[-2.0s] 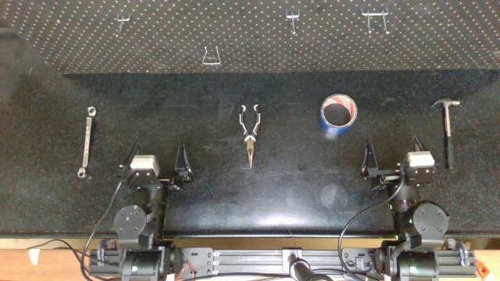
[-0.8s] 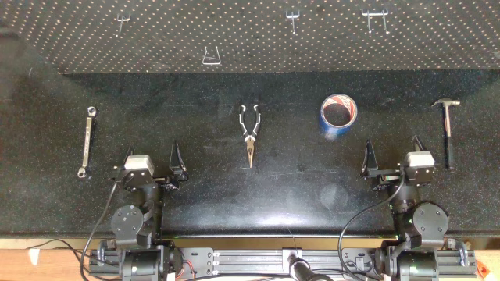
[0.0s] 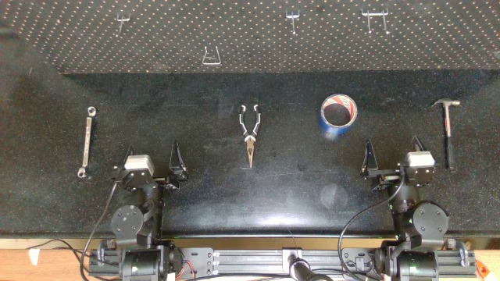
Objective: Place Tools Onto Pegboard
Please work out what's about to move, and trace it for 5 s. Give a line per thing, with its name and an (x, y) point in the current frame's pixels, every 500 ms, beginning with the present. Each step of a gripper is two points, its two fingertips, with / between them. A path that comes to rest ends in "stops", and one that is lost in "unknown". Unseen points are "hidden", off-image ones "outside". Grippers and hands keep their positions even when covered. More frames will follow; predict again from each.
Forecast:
left gripper: (131, 146)/(175, 140) (116, 142)/(161, 138) (65, 158)/(105, 152) (56, 150)/(87, 144) (67, 138)/(94, 133) (75, 128)/(100, 125) (79, 125)/(104, 123) (81, 126)/(103, 124) (86, 125)/(94, 124) (87, 125)/(93, 124) (80, 123)/(87, 122)

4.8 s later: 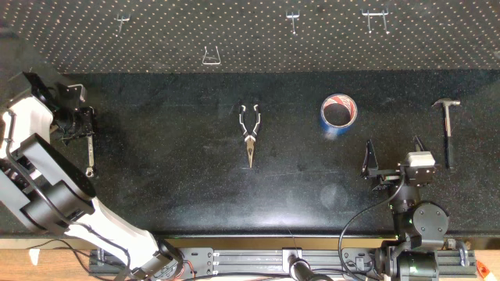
silver wrench: (90, 142) (76, 137) (108, 113) (127, 91) (123, 76) (125, 73) (127, 72) (129, 71) (131, 70) (133, 62) (136, 54)
left gripper: (87, 125)/(93, 124) (71, 120)/(78, 118) (101, 99)/(109, 97) (121, 81)/(128, 79) (116, 69)/(123, 66) (118, 66)/(125, 63) (120, 64)/(127, 62) (122, 63)/(129, 61) (124, 62)/(131, 59) (126, 54)/(133, 52) (126, 51)/(138, 48)

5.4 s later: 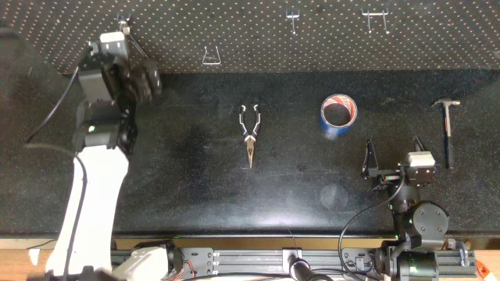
left gripper: (120, 62)/(151, 59) (157, 102)/(187, 100) (226, 119)/(255, 118) (240, 115)/(269, 111) (238, 112)/(266, 109) (237, 113)/(265, 110) (238, 116)/(266, 113) (238, 117)/(265, 114) stops

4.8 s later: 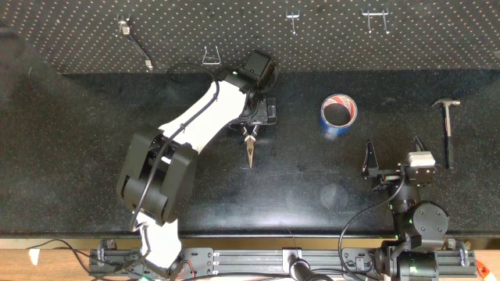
black and white pliers: (250, 133) (250, 133) (236, 135) (218, 137) (200, 139) (192, 83) (194, 42) (200, 35) (207, 41) (211, 52) (211, 52)
left gripper: (238, 118)/(265, 116) (242, 118)/(258, 116) (227, 118)/(241, 116) (207, 118)/(222, 115) (187, 118)/(202, 114) (179, 63)/(193, 58) (183, 22)/(198, 17) (191, 16)/(206, 12) (196, 25)/(214, 22) (186, 40)/(221, 37) (140, 69)/(184, 63)

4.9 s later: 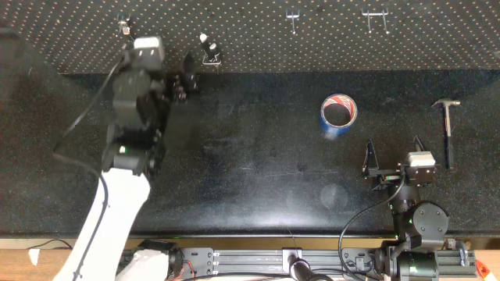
left gripper: (147, 57)/(190, 52) (115, 116)/(161, 109) (124, 129)/(168, 123) (133, 142)/(176, 137) stops
right gripper: (370, 140)/(416, 136) (370, 140)/(416, 136) (370, 140)/(416, 136) (370, 140)/(416, 136) (370, 140)/(416, 136) (371, 139)/(418, 136) (366, 127)/(412, 125) (340, 113)/(382, 110) (309, 101)/(344, 98) (305, 103)/(336, 98) (304, 111)/(333, 105)

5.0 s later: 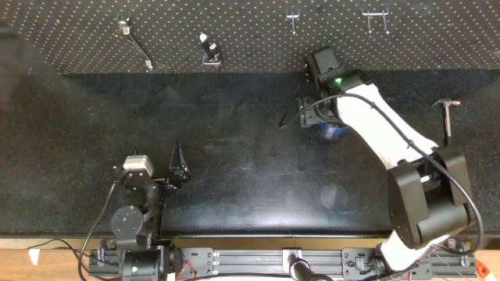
blue tape roll: (337, 115) (336, 112) (327, 66) (312, 48) (296, 29) (294, 27) (294, 29) stops
right gripper: (304, 111)/(333, 105) (316, 108)/(323, 106) (308, 75)/(314, 73) (292, 59)/(298, 56) (277, 42)/(283, 40) (274, 40)/(282, 37) (272, 43)/(285, 39) (273, 46)/(290, 41) (309, 101)/(334, 92) (407, 117)/(443, 118) (433, 122)/(464, 124)

